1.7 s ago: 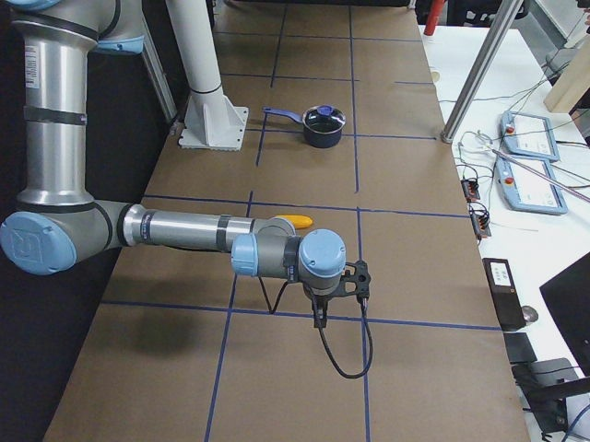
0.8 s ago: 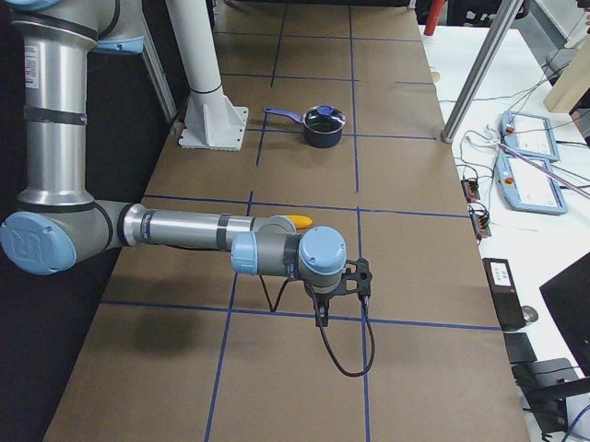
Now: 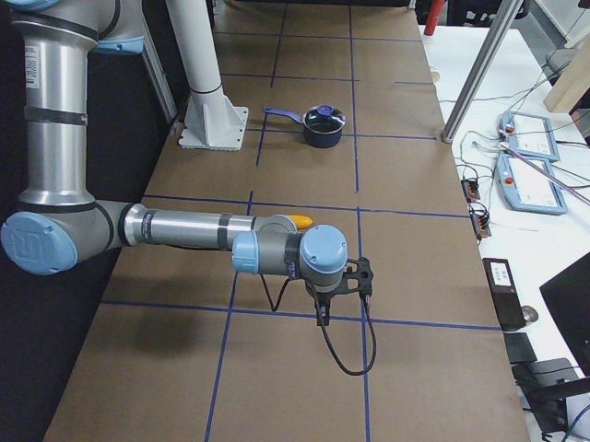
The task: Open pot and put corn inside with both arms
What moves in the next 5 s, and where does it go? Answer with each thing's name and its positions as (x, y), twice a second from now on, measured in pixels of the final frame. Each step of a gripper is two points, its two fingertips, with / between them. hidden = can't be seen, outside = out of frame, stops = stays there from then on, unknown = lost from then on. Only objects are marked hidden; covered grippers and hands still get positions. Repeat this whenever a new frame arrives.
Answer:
robot's left gripper: outside (320, 22)/(319, 31) (316, 50)/(316, 62) (319, 82)/(321, 94) (319, 98)/(320, 111) (320, 99)/(321, 112) (321, 102)/(323, 115) stops
robot's right gripper: (322, 281)/(322, 316) (322, 282)/(323, 316) (322, 283)/(323, 317) (322, 286)/(323, 320) (333, 272)/(335, 305) (342, 246)/(344, 278) (341, 225)/(341, 254) (339, 221)/(340, 250) stops

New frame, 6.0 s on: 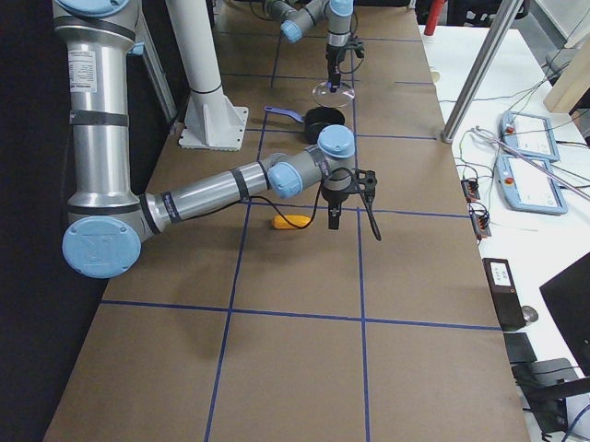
glass lid with blue knob: (333, 93) (329, 88) (326, 82) (322, 85) (317, 90) (313, 96) stops
robot's left gripper: (331, 83)/(333, 91) (327, 71)/(329, 79) (324, 70)/(326, 78) (314, 79)/(316, 87) (310, 84)/(312, 92) (311, 86)/(312, 94) (311, 86)/(312, 93) (311, 86)/(313, 94) (312, 86)/(313, 94) (311, 86)/(313, 94) (313, 81)/(315, 93)
robot's right gripper: (336, 202)/(334, 227) (327, 192)/(324, 215) (318, 186)/(315, 208) (314, 187)/(310, 208) (313, 188)/(310, 209) (312, 189)/(309, 210) stops

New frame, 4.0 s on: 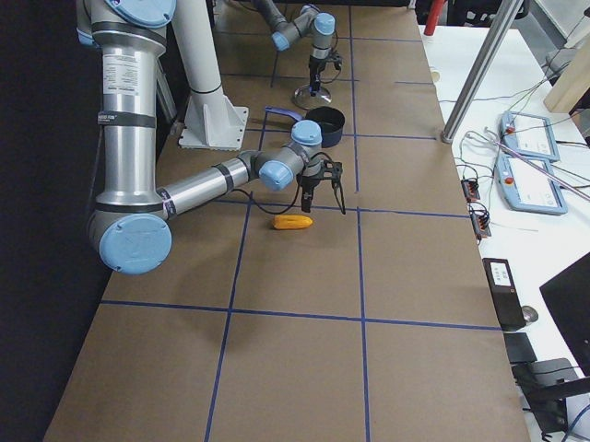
yellow corn cob: (292, 222) (292, 222) (292, 222) (292, 222) (292, 222) (292, 221) (293, 218) (299, 202) (312, 163) (317, 130) (312, 115)
robot's left gripper: (312, 86)/(313, 94) (311, 86)/(313, 94) (313, 81)/(315, 92) (316, 69)/(319, 81) (318, 56)/(321, 68) (324, 37)/(325, 48) (329, 17)/(328, 28) outside/(334, 6) outside outside outside
robot's right gripper: (311, 190)/(308, 211) (311, 191)/(308, 211) (310, 193)/(306, 214) (300, 202)/(297, 222) (291, 209)/(288, 228) (290, 214)/(288, 233) (290, 220)/(289, 228) (293, 208)/(292, 216) (310, 172)/(309, 179) (312, 126)/(312, 133) (310, 112)/(309, 118)

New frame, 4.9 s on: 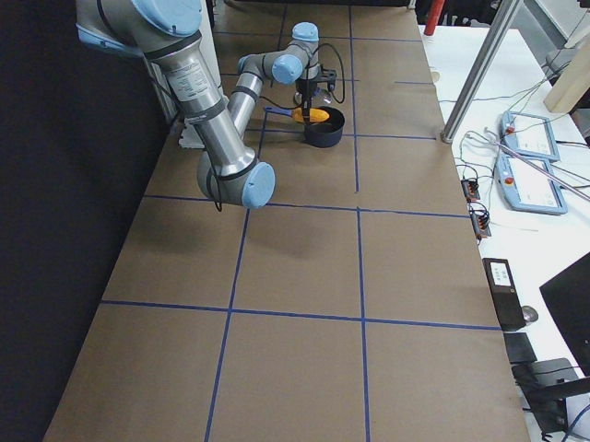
yellow corn cob: (311, 115) (317, 114) (323, 113) (325, 116) (323, 124) stops
robot's right gripper: (308, 115)/(307, 121) (321, 109)/(320, 114) (324, 112)/(324, 117) (324, 110)/(323, 119) (325, 104)/(323, 118) (336, 111)/(336, 128) (351, 156)/(357, 176) (351, 209)/(358, 233) (342, 260)/(348, 290) (333, 281)/(337, 313) (323, 292)/(325, 325)

